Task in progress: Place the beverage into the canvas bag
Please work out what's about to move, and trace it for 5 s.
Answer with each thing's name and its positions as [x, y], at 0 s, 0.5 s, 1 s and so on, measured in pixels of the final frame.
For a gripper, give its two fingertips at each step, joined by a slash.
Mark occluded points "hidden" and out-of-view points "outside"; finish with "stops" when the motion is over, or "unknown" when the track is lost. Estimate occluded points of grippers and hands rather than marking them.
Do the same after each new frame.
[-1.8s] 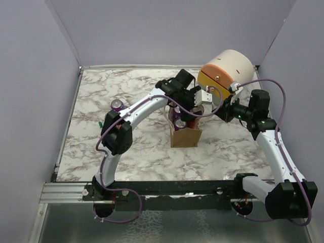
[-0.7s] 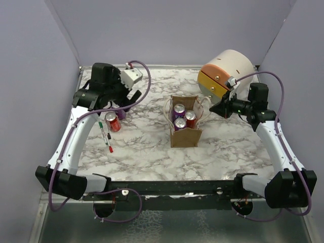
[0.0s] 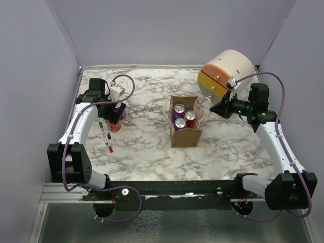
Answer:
red cola can: [113, 122] [113, 122] [114, 124] [135, 103] [162, 92] [189, 106] [188, 116] [186, 123] [186, 127] [187, 125] [189, 122]
robot's left gripper: [103, 113]/[118, 121] [107, 116]/[119, 122] [109, 117]/[119, 122] [114, 93]/[124, 102] [156, 77]/[162, 89] [185, 93]/[189, 106] [183, 103]/[187, 115] [185, 112]/[187, 123] [187, 116]/[188, 127] [186, 111]/[189, 123] [187, 110]/[190, 122]

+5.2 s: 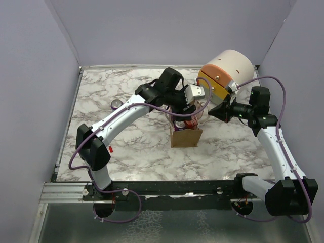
robot's left gripper: [189, 107]/[191, 119] [190, 109]/[193, 121] [192, 114]/[193, 126] [191, 116]/[193, 128] [194, 120]/[194, 131] [194, 122]/[194, 134] [194, 124]/[193, 136] [194, 127]/[194, 138] [194, 126]/[194, 139] [194, 126]/[194, 139] [196, 119]/[195, 133]

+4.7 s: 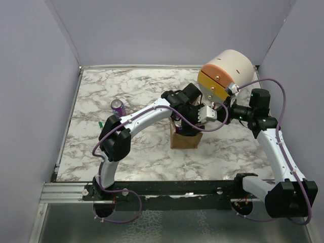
purple soda can: [118, 109] [118, 109] [118, 109] [118, 109] [118, 109] [118, 109] [118, 109] [118, 105] [119, 95] [133, 82] [157, 81]
robot's left gripper: [195, 124]/[195, 137] [192, 113]/[191, 129] [160, 79]/[167, 96] [110, 73]/[128, 81] [106, 87]/[123, 93] [111, 102]/[126, 107] [114, 105]/[125, 109] [114, 105]/[125, 109] [112, 88]/[123, 93] [127, 73]/[138, 81] [155, 64]/[165, 75]

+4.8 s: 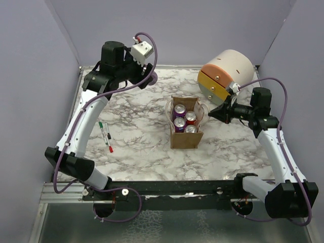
purple soda can: [148, 77] [167, 87] [185, 97] [191, 103] [192, 103] [193, 103] [193, 104] [192, 105] [191, 107] stops
robot's left gripper: [141, 68]/[152, 78] [172, 72]/[180, 83] [184, 87]/[190, 98] [187, 94]/[193, 104] [188, 94]/[194, 103] [189, 94]/[195, 103] [191, 94]/[195, 104] [190, 97]/[193, 108] [192, 97]/[195, 108] [192, 97]/[195, 108] [192, 99]/[193, 111]

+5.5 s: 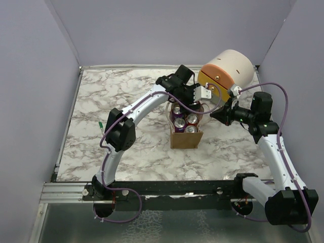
robot's left gripper: [193, 100]/[192, 112] [192, 100]/[193, 112] [192, 100]/[194, 112] [191, 99]/[193, 111] [190, 98]/[193, 111] [190, 96]/[194, 110] [187, 88]/[192, 104] [154, 75]/[166, 92] [112, 73]/[130, 82] [104, 81]/[123, 87] [103, 76]/[123, 82]
robot's right gripper: [210, 114]/[211, 113] [210, 114]/[211, 114] [210, 114]/[211, 114] [210, 115]/[211, 114] [211, 115]/[211, 114] [211, 115]/[211, 114] [210, 115]/[211, 115] [207, 110]/[208, 109] [201, 111]/[205, 103] [207, 104]/[219, 91] [224, 82]/[245, 74]

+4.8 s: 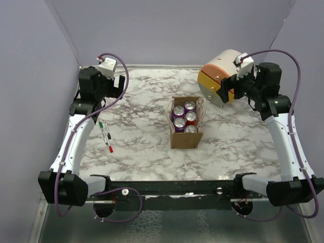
robot's left gripper: [103, 80]/[122, 86] [102, 75]/[122, 81] [98, 75]/[118, 80] [93, 74]/[115, 80] [89, 76]/[111, 80] [90, 78]/[112, 82] stops
robot's right gripper: [217, 91]/[235, 81] [229, 79]/[250, 72] [233, 83]/[256, 75] [236, 87]/[260, 79] [237, 89]/[261, 81] [239, 89]/[263, 81] stops

